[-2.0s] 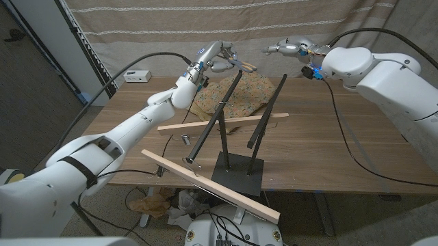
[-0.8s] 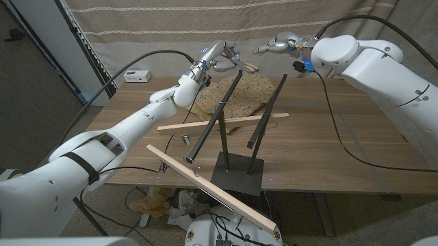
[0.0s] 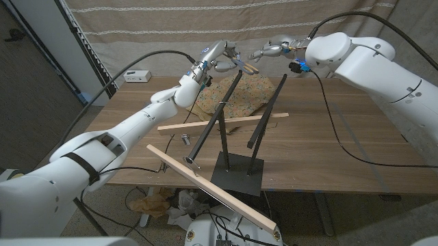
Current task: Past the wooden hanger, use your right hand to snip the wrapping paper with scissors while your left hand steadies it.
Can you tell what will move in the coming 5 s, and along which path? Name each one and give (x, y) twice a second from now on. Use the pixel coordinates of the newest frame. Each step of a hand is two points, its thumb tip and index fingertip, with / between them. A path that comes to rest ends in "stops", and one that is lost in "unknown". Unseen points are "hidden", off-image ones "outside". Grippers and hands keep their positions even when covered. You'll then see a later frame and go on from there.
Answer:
right robot hand: (255, 60)/(248, 58) (254, 63)/(247, 60) (253, 64)/(246, 61) (253, 65)/(246, 62) (253, 66)/(246, 63) (253, 67)/(247, 65) (255, 68)/(248, 66) (255, 68)/(249, 67) (255, 69)/(250, 69) stops

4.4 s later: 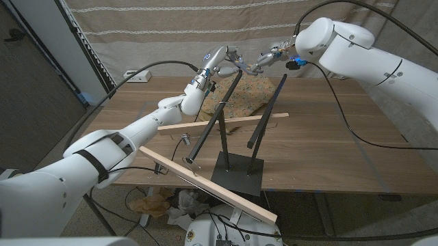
left robot hand: (238, 68)/(237, 64) (238, 69)/(237, 64) (239, 69)/(237, 64) (239, 69)/(237, 64) (239, 69)/(237, 64) (239, 69)/(237, 63) (239, 69)/(239, 60) (240, 69)/(243, 54) (241, 68)/(246, 49) (241, 67)/(244, 46) (241, 66)/(241, 44)

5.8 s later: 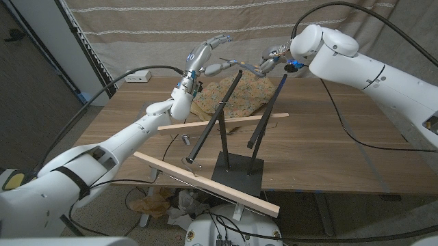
scissors with blue and orange handles: (243, 65) (246, 64) (251, 63) (256, 61) (261, 59) (266, 58) (269, 58) (272, 58) (276, 59) stops
left robot hand: (235, 62)/(231, 38) (232, 59)/(227, 35) (226, 56)/(219, 33) (220, 55)/(212, 33) (214, 56)/(204, 35) (208, 57)/(198, 38) (206, 60)/(196, 43) (205, 62)/(195, 46) (205, 65)/(194, 49) (204, 67)/(193, 52) (203, 68)/(193, 55)
right robot hand: (255, 67)/(259, 74) (258, 66)/(262, 74) (262, 66)/(265, 74) (266, 65)/(269, 72) (271, 64)/(272, 72) (274, 65)/(272, 73) (275, 67)/(271, 74) (275, 69)/(269, 76) (276, 71)/(270, 79) (277, 70)/(271, 81) (276, 72)/(270, 83)

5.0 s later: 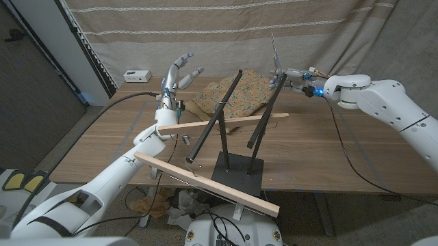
scissors with blue and orange handles: (276, 61) (275, 62) (273, 62) (274, 63) (276, 62) (275, 63) (276, 66) (278, 69) (279, 72) stops
left robot hand: (203, 68)/(193, 55) (203, 70)/(192, 56) (202, 71)/(192, 57) (202, 72)/(191, 58) (200, 72)/(189, 59) (196, 72)/(185, 59) (194, 75)/(185, 63) (194, 81)/(188, 70) (201, 90)/(193, 74) (207, 94)/(195, 76) (213, 98)/(200, 78)
right robot hand: (276, 72)/(270, 83) (275, 71)/(271, 84) (275, 70)/(272, 85) (275, 68)/(273, 86) (276, 65)/(274, 86) (275, 65)/(273, 87) (276, 68)/(274, 89) (278, 71)/(275, 92) (279, 75)/(276, 95) stops

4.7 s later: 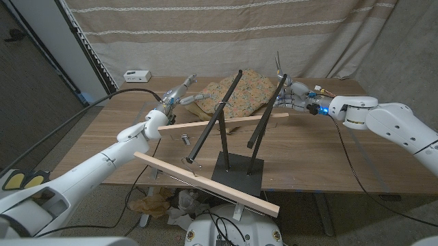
left robot hand: (210, 96)/(196, 77) (216, 100)/(203, 80) (215, 107)/(209, 83) (214, 113)/(215, 85) (216, 117)/(220, 90) (217, 118)/(224, 95) (219, 120)/(228, 101) (220, 122)/(231, 106) (219, 122)/(230, 107) stops

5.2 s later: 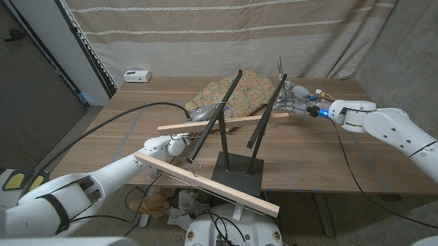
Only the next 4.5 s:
scissors with blue and orange handles: (281, 76) (282, 76) (283, 76) (282, 76) (280, 77) (278, 79) (276, 81) (274, 84) (270, 88) (267, 91)
floral wrapping paper: (232, 96) (233, 98) (233, 100) (228, 98) (222, 95) (221, 92) stops
left robot hand: (218, 121)/(229, 109) (216, 119)/(223, 109) (213, 117)/(217, 107) (210, 113)/(213, 103) (205, 107)/(210, 95) (202, 103)/(207, 90) (203, 99)/(207, 85) (203, 98)/(207, 83) stops
right robot hand: (282, 79)/(278, 98) (283, 79)/(279, 98) (283, 80)/(279, 98) (283, 80)/(279, 98) (281, 81)/(277, 99) (280, 82)/(276, 100) (278, 85)/(275, 101) (276, 87)/(275, 104) (272, 90)/(272, 107) (269, 93)/(270, 109)

